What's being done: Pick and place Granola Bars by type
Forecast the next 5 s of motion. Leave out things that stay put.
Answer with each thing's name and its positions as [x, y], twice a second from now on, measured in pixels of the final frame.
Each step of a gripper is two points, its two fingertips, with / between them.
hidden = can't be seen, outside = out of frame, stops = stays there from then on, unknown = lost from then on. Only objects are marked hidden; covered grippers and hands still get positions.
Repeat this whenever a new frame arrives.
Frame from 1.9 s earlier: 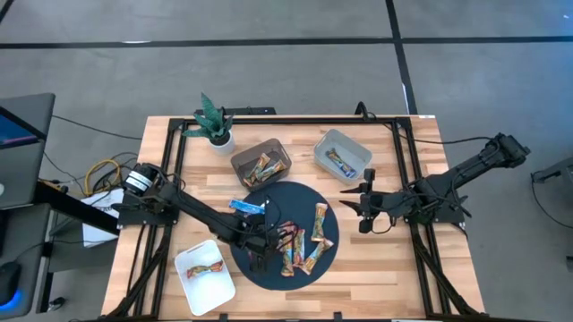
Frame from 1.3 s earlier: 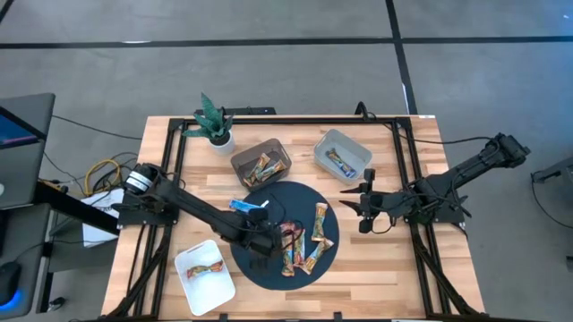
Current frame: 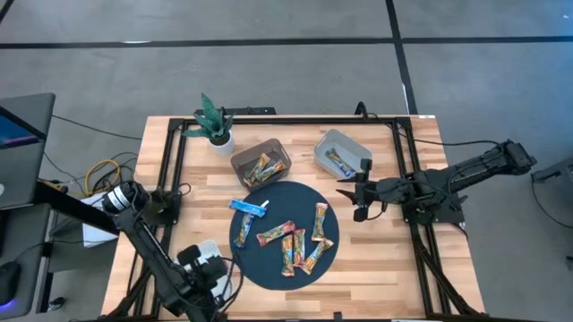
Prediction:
robot's left gripper: [210, 274]/[210, 274] [196, 266]/[198, 268] [208, 247]/[211, 255] [238, 216]/[240, 223] [242, 213]/[246, 219] [239, 209]/[242, 214] [238, 209]/[242, 214] [238, 209]/[242, 214] [239, 203]/[243, 209] stops
robot's right gripper: [336, 189]/[337, 182] [333, 190]/[334, 182] [333, 191]/[334, 183] [327, 206]/[326, 198] [306, 219]/[303, 212] [287, 230]/[282, 221] [299, 223]/[294, 211] [316, 228]/[312, 218] [324, 224]/[320, 215] [321, 217]/[316, 209] [320, 217]/[315, 209]

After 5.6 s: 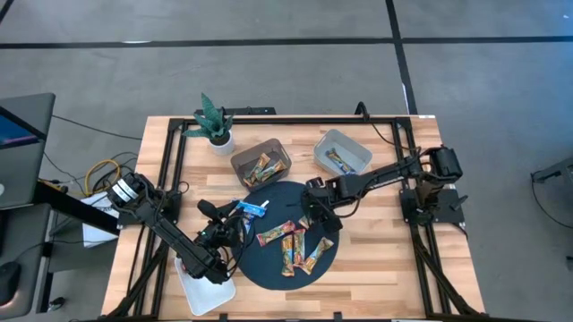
orange granola bar: [310, 213] [310, 213] [310, 213] [308, 214] [292, 196] [276, 178] [263, 168] stops
robot's left gripper: [239, 201]/[242, 206] [239, 201]/[242, 206] [239, 201]/[242, 206] [239, 201]/[242, 206] [239, 201]/[242, 206] [238, 200]/[241, 206] [238, 200]/[241, 206] [238, 200]/[241, 206] [240, 201]/[244, 206] [246, 196]/[250, 200] [252, 183]/[254, 189]
robot's right gripper: [316, 214]/[313, 207] [315, 215]/[313, 209] [314, 212]/[314, 212] [309, 212]/[309, 212] [283, 191]/[283, 191] [274, 164]/[274, 164] [265, 159]/[265, 159] [263, 160]/[264, 156] [277, 169]/[276, 156] [303, 168]/[302, 158] [321, 178]/[320, 168]

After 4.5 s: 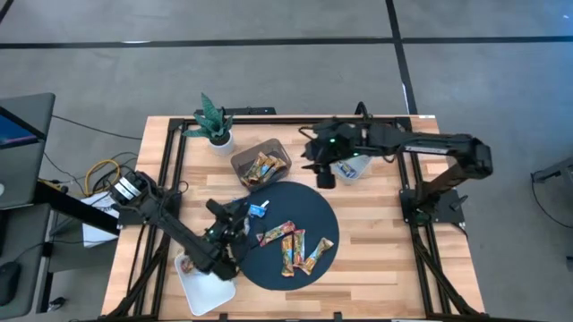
robot's left gripper: [246, 196]/[250, 200] [252, 183]/[254, 189] [260, 223]/[258, 231] [243, 212]/[246, 220] [244, 222]/[248, 232] [243, 219]/[249, 230] [237, 220]/[244, 231] [241, 224]/[248, 235] [241, 226]/[246, 236] [242, 231]/[244, 234] [251, 233]/[251, 234]
robot's right gripper: [303, 168]/[302, 158] [321, 178]/[320, 168] [339, 178]/[340, 171] [344, 177]/[346, 170] stops

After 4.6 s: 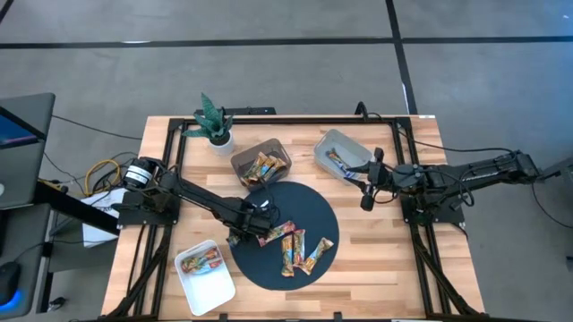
blue granola bar: [242, 229] hidden hidden hidden [319, 136] [327, 139] [331, 142] [331, 146] stops
robot's left gripper: [243, 232]/[244, 234] [256, 231]/[256, 232] [285, 187]/[285, 188] [301, 142]/[301, 144] [324, 134]/[324, 135] [332, 134]/[333, 135] [334, 140]/[334, 141] [334, 130]/[335, 139] [330, 120]/[333, 134] [318, 121]/[319, 137] [268, 180]/[265, 196]
robot's right gripper: [344, 177]/[346, 170] [344, 177]/[346, 170] [344, 177]/[346, 170] [344, 177]/[346, 170] [343, 179]/[344, 171] [342, 181]/[343, 174] [342, 188]/[343, 180] [343, 191]/[343, 183] [343, 191]/[343, 183] [343, 192]/[343, 185] [326, 209]/[325, 202]

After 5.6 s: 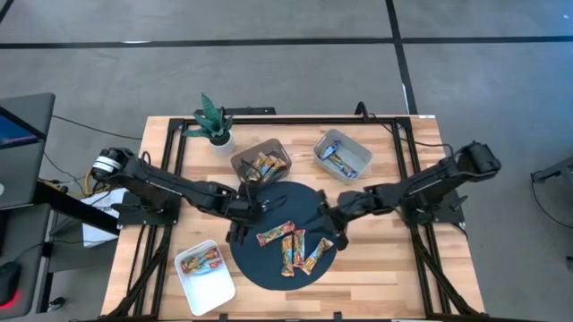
pink granola bar: [276, 233] [276, 233] [276, 233] [276, 233] [276, 232] [273, 230] [266, 227] [235, 254] [219, 273] [218, 282] [218, 291]
robot's left gripper: [258, 213]/[254, 227] [261, 225]/[257, 240] [273, 229]/[270, 244] [275, 228]/[274, 242] [274, 227]/[273, 240] [273, 230]/[272, 234] [267, 226]/[267, 227] [228, 267]/[229, 269] [201, 272]/[202, 273] [197, 269]/[203, 277] [220, 253]/[223, 264]
robot's right gripper: [308, 232]/[304, 224] [293, 229]/[289, 222] [310, 223]/[308, 216] [319, 222]/[317, 215] [322, 224]/[320, 217] [323, 223]/[321, 216] [322, 218]/[320, 211] [316, 198]/[315, 191] [314, 195]/[313, 187] [311, 203]/[309, 196] [328, 244]/[323, 238]

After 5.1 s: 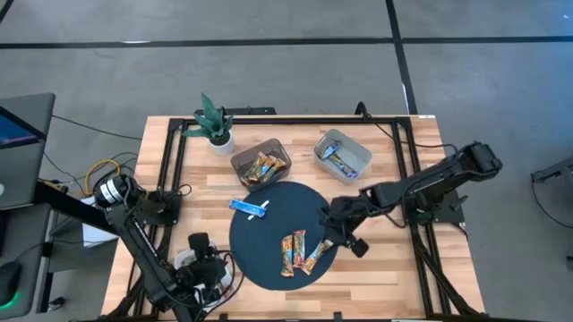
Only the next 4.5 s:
orange granola bar: [316, 256] [316, 255] [316, 254] [311, 246] [299, 230] [275, 189] [259, 156] [256, 157] [254, 161] [253, 161]
robot's left gripper: [224, 250]/[226, 261] [233, 237]/[235, 246] [233, 236]/[236, 246] [233, 236]/[235, 246] [232, 237]/[234, 247] [228, 232]/[231, 241] [228, 232]/[231, 241] [227, 233]/[230, 242] [230, 231]/[232, 240] [234, 227]/[236, 235]
robot's right gripper: [328, 250]/[322, 244] [320, 260]/[315, 254] [319, 255]/[315, 250] [316, 252]/[316, 251] [306, 232]/[305, 232] [271, 178]/[271, 178] [260, 153]/[260, 152] [259, 156]/[258, 151] [265, 162]/[262, 151] [287, 170]/[284, 160]

